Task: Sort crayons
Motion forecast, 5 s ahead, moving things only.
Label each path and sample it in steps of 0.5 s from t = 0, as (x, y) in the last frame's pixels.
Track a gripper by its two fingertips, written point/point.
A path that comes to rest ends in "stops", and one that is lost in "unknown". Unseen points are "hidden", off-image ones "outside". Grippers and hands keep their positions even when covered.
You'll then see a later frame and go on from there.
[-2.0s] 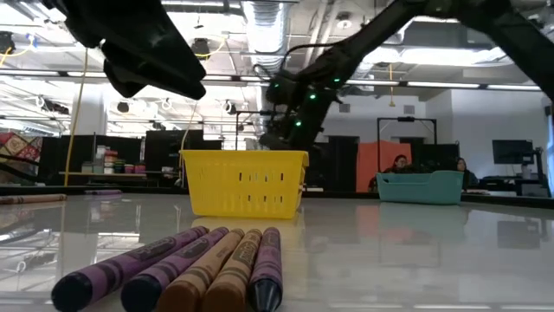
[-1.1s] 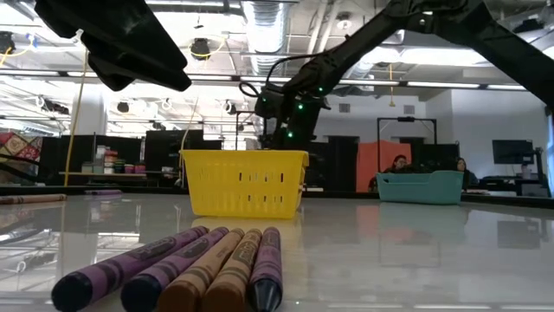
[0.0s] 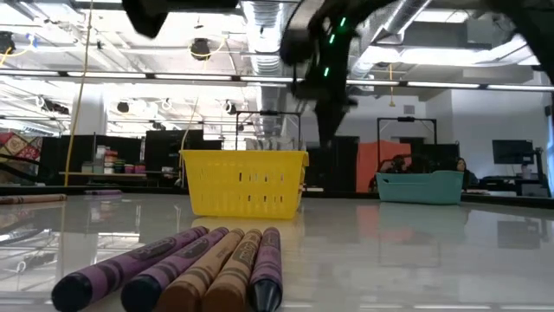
teal crayon: hidden hidden hidden hidden hidden hidden hidden (382, 162) (434, 203) (485, 244) (485, 244)
right gripper: (323, 146)/(328, 146) outside outside outside outside outside outside outside outside (457, 177)/(500, 190) (486, 209)/(530, 224)

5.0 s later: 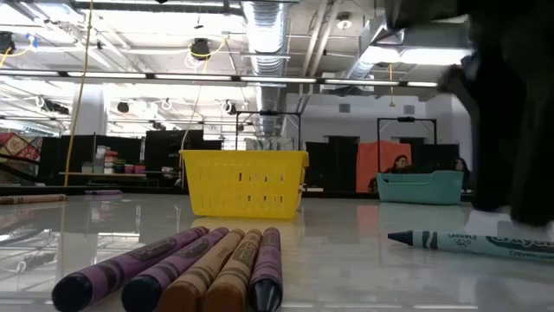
teal crayon: (485, 244) (469, 249) (457, 243) (472, 229) hidden hidden hidden hidden hidden hidden hidden
right gripper: (486, 209)/(530, 224) (507, 242)/(542, 266) (511, 248)/(526, 257) (519, 227)/(535, 237) outside outside outside outside outside outside outside

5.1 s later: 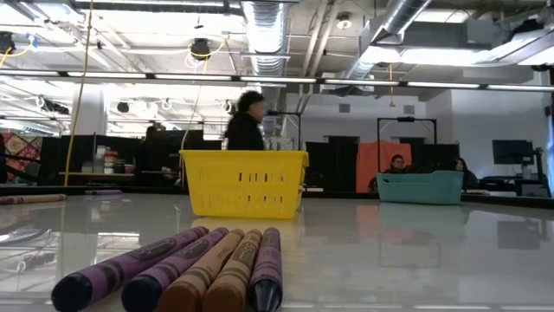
left gripper: outside outside outside outside outside (255, 120)/(265, 114) (261, 153)/(272, 147) (264, 187)/(279, 184) (259, 195)/(276, 193) stops
right gripper: outside (352, 9)/(357, 14) (355, 10)/(360, 15) (357, 11)/(362, 17) (377, 36)/(384, 42) (424, 97)/(435, 103) (448, 126)/(464, 132) (450, 121)/(467, 127) (450, 120)/(468, 126) (452, 116)/(470, 122) (448, 114)/(466, 119)

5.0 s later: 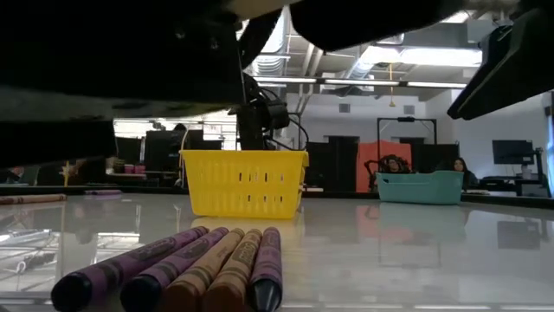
purple crayon: hidden (303, 198) (315, 198) (328, 199) (337, 199) (345, 200) (350, 200) stops
left gripper: (259, 196)/(272, 194) (264, 186)/(279, 185) (261, 196)/(274, 194) (262, 196)/(271, 194) (259, 183)/(265, 182) (249, 115)/(254, 114) (242, 75)/(248, 73) outside outside outside outside
right gripper: (448, 114)/(466, 119) (451, 113)/(469, 120) (462, 111)/(484, 115) (461, 112)/(482, 116) (460, 112)/(481, 116) (457, 114)/(478, 118) (446, 116)/(463, 122) (422, 121)/(433, 130) (405, 125)/(413, 134) (397, 121)/(407, 129) (394, 118)/(407, 125)

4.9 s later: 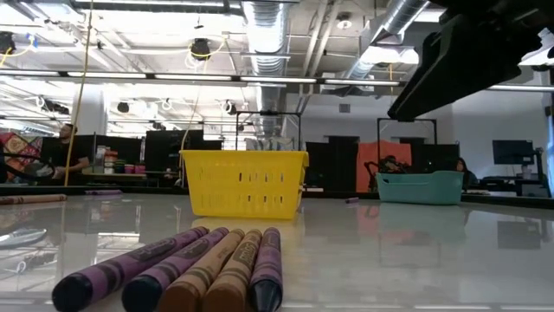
right gripper: (388, 114)/(400, 120) (419, 137)/(436, 142) (535, 180)/(551, 189) outside outside outside outside outside outside outside outside

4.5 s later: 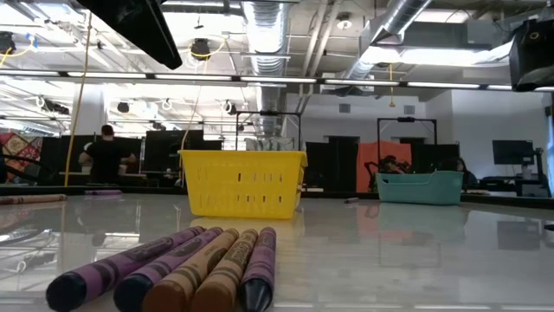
magenta crayon: (552, 228) (552, 227) (550, 227) (545, 226) (467, 185) (319, 127) (271, 123) (267, 139) (235, 205) stops
left gripper: (172, 69)/(182, 63) (171, 70)/(181, 64) (170, 71)/(179, 64) (170, 71)/(178, 65) (158, 76)/(169, 71) (132, 69)/(143, 64) (126, 61)/(137, 55) (133, 59)/(143, 53) (131, 60)/(141, 54) (157, 50)/(166, 43) (190, 43)/(198, 36)
right gripper: outside outside outside (544, 223)/(551, 231) (437, 180)/(445, 186) (304, 121)/(310, 127) (259, 116)/(265, 122) (247, 128)/(258, 137) (232, 169)/(256, 178) outside outside

